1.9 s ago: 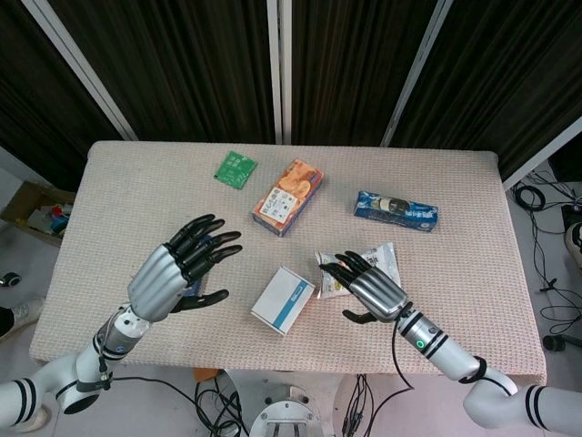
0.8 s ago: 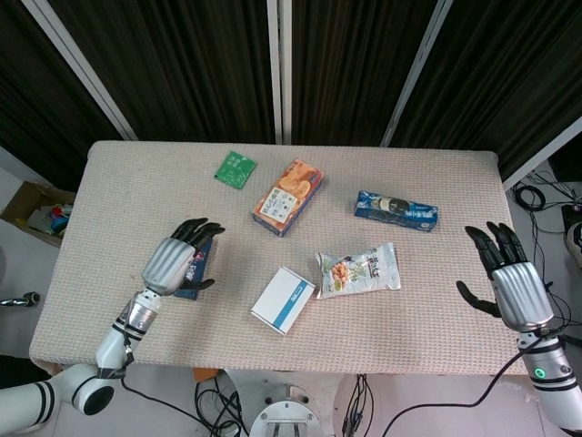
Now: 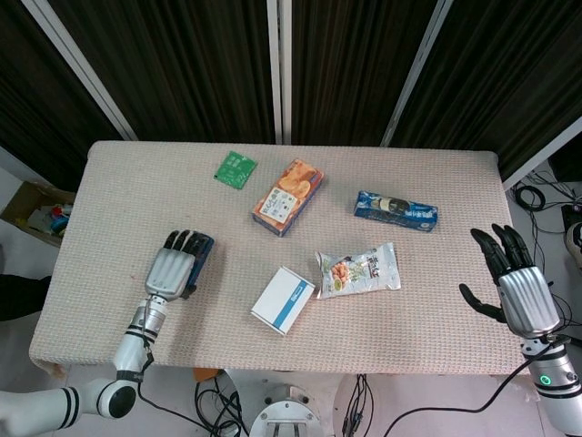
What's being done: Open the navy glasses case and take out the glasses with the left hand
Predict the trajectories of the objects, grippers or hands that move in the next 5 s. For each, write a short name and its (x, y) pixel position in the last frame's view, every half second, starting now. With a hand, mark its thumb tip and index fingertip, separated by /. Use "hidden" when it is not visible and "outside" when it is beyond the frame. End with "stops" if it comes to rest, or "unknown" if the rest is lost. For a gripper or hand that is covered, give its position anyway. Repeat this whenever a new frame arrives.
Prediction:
navy glasses case: (190, 263) (182, 256) (185, 252) (185, 252) (183, 250) (181, 249) (182, 238) (184, 236) (187, 236) (203, 237) (224, 239)
thin-framed glasses: hidden hidden hidden hidden hidden hidden (184, 248) (184, 248) (185, 248) (198, 250) (220, 252)
left robot hand: (195, 289)/(204, 239) (163, 271)/(173, 220) (185, 271)/(195, 229) (184, 263)/(193, 235) (182, 259)/(191, 237) (179, 249)/(187, 231) (179, 226)/(191, 203) (153, 220)/(156, 199) (138, 248)/(136, 236) (172, 253)/(174, 234) (215, 242)/(217, 229)
right robot hand: (460, 285)/(471, 230) (465, 287)/(477, 232) (463, 290)/(476, 235) (464, 290)/(478, 236) (464, 290)/(477, 236) (466, 290)/(479, 237) (471, 295)/(486, 240) (469, 293)/(483, 239) (463, 293)/(475, 239) (467, 294)/(480, 240) (469, 294)/(483, 240)

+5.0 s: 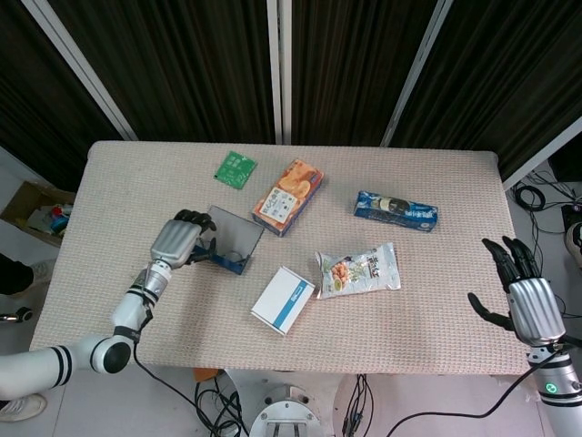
navy glasses case: (224, 239) (224, 240) (224, 242) (206, 251) (191, 252) (182, 252) (186, 257) (192, 269) stops
thin-framed glasses: (220, 252) (219, 253) (217, 256) (187, 256) (175, 251) (169, 248) (173, 249) (188, 254) stops
left robot hand: (214, 239)/(216, 228) (232, 274)/(234, 246) (231, 274)/(229, 256) (200, 265)/(196, 244) (181, 239)/(174, 226) (165, 216)/(157, 212) (184, 224)/(177, 217) (194, 236)/(190, 226) (183, 249)/(181, 232) (181, 252)/(180, 234) (182, 250)/(183, 236)

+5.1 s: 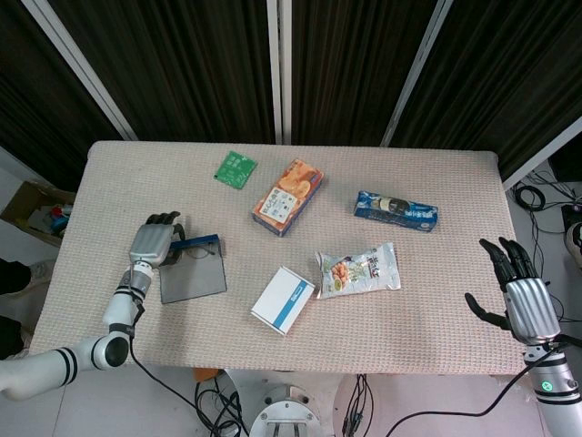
navy glasses case: (192, 269) (190, 265) (193, 247) (199, 241) (199, 238) stops
thin-framed glasses: (188, 254) (189, 249) (198, 233) (203, 238) (202, 267) stops
left robot hand: (183, 249)/(184, 237) (184, 242)/(185, 231) (188, 226)/(193, 216) (195, 223)/(199, 211) (192, 221)/(196, 208) (186, 227)/(191, 207) (189, 265)/(196, 249) (201, 267)/(206, 255) (202, 267)/(204, 258) stops

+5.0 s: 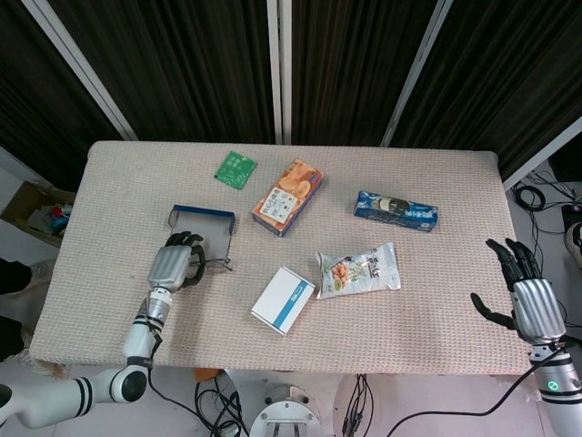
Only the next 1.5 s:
thin-framed glasses: (205, 265) (210, 285) (196, 293) (208, 297)
left robot hand: (202, 267)/(203, 259) (210, 284)/(212, 275) (196, 291)/(198, 281) (206, 297)/(215, 260)

